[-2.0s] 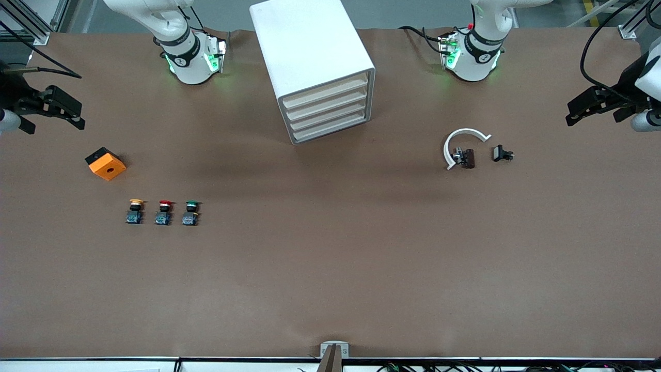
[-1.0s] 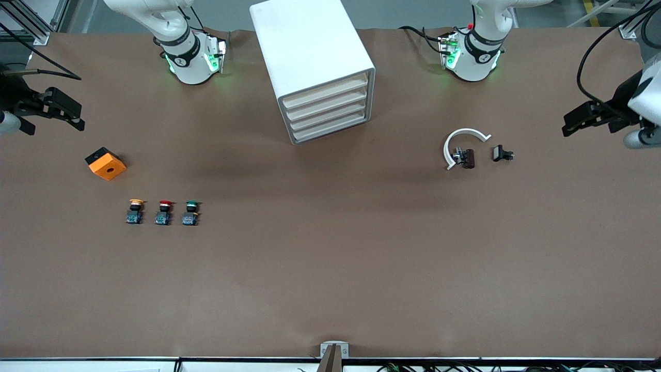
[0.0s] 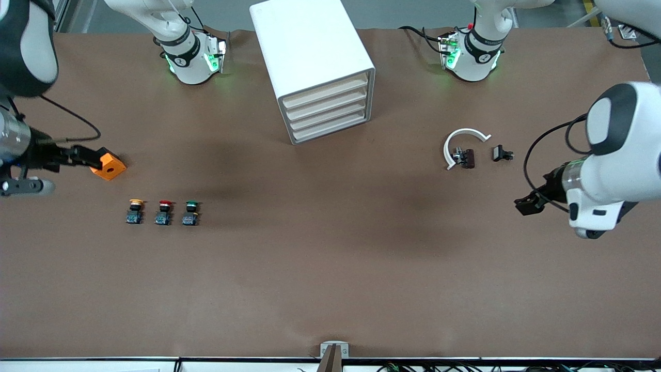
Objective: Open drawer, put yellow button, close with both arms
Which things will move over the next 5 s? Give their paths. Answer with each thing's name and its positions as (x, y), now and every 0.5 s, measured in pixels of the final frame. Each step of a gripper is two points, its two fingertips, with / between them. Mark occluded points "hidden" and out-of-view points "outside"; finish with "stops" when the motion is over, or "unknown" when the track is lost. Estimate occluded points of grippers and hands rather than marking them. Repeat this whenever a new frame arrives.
yellow push button: (135, 212) (135, 212) (135, 212) (135, 212) (135, 212) (135, 212) (135, 212) (134, 212) (124, 209) (110, 196) (122, 170)
robot's left gripper: (519, 203)/(546, 180) (482, 210)/(499, 182) (443, 188)/(455, 157) (418, 175)/(429, 144) (389, 163)/(400, 133) (371, 153)/(382, 126) (352, 138)/(358, 111) (342, 130)/(346, 103) (339, 125)/(343, 100) (330, 117)/(333, 94) (329, 106)/(330, 84)
robot's right gripper: (59, 167)/(99, 165) (65, 204)/(100, 201) (81, 218)/(114, 215) (92, 221)/(123, 216) (102, 225)/(131, 220) (110, 221)/(138, 216) (117, 217)/(144, 213) (126, 217)/(139, 214) (120, 219)/(133, 217) (104, 199)/(117, 198) (117, 173)/(132, 174)

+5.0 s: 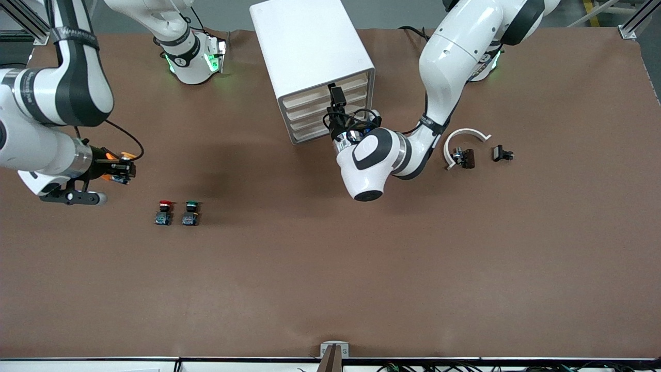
yellow push button: (123, 168) (156, 150) (204, 130) (256, 109) (292, 109) (326, 117) (333, 121) stops
white drawer: (316, 58) (316, 58) (316, 58) (322, 80) (327, 93) (329, 101) (332, 109) stops
robot's left gripper: (329, 106)/(330, 84) (327, 95)/(327, 90) (327, 96)/(327, 93) (336, 114)/(336, 111) (337, 133)/(337, 129) (338, 138)/(338, 134) (344, 156)/(344, 142) (359, 182)/(360, 156) (387, 199)/(390, 169) (417, 213)/(422, 181) (429, 211)/(440, 180)
robot's right gripper: (118, 172)/(133, 173) (147, 153)/(162, 156) (195, 132)/(209, 138) (248, 107)/(261, 115) (293, 108)/(303, 118) (318, 115)/(327, 125) (325, 119)/(333, 128) (323, 114)/(338, 132) (311, 97)/(331, 121) (245, 89)/(277, 107) (162, 95)/(201, 104)

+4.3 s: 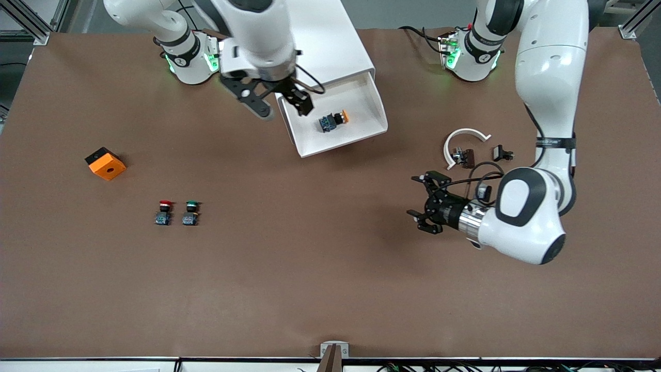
yellow push button: (333, 121) (333, 121) (333, 121) (333, 121) (333, 121) (333, 121) (333, 121) (333, 121) (331, 114) (323, 96) hidden
white drawer: (332, 109) (332, 109) (332, 109) (332, 109) (332, 109) (332, 109) (332, 109) (332, 109) (330, 101) (322, 80) (318, 67)
robot's left gripper: (409, 210)/(413, 179) (426, 212)/(435, 180) (429, 215)/(444, 186) (423, 217)/(442, 191) (413, 209)/(439, 189) (396, 209)/(422, 192) (378, 191)/(406, 180) (352, 169)/(380, 160) (336, 147)/(365, 140) (326, 127)/(354, 121) (318, 112)/(346, 107)
robot's right gripper: (272, 89)/(299, 111) (187, 92)/(224, 104) (119, 102)/(158, 105) (85, 109)/(125, 109) (68, 108)/(107, 105) (54, 104)/(93, 103) (34, 102)/(74, 102) (28, 104)/(69, 104) (25, 106)/(66, 107) (29, 107)/(71, 107) (30, 107)/(72, 108)

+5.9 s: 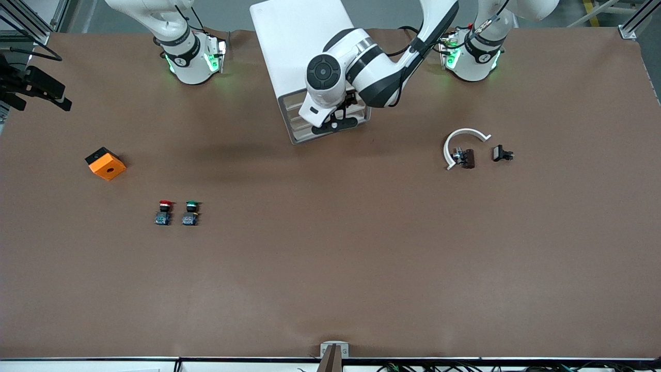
robot's left gripper: (317, 110)/(345, 104) (316, 109)/(343, 103) (344, 154)/(373, 143) (410, 200)/(437, 181) (486, 221)/(509, 197) (535, 211)/(564, 192) (566, 175)/(603, 162) (594, 143)/(637, 135) (583, 126)/(625, 119) (556, 120)/(598, 116) (561, 120)/(604, 116)

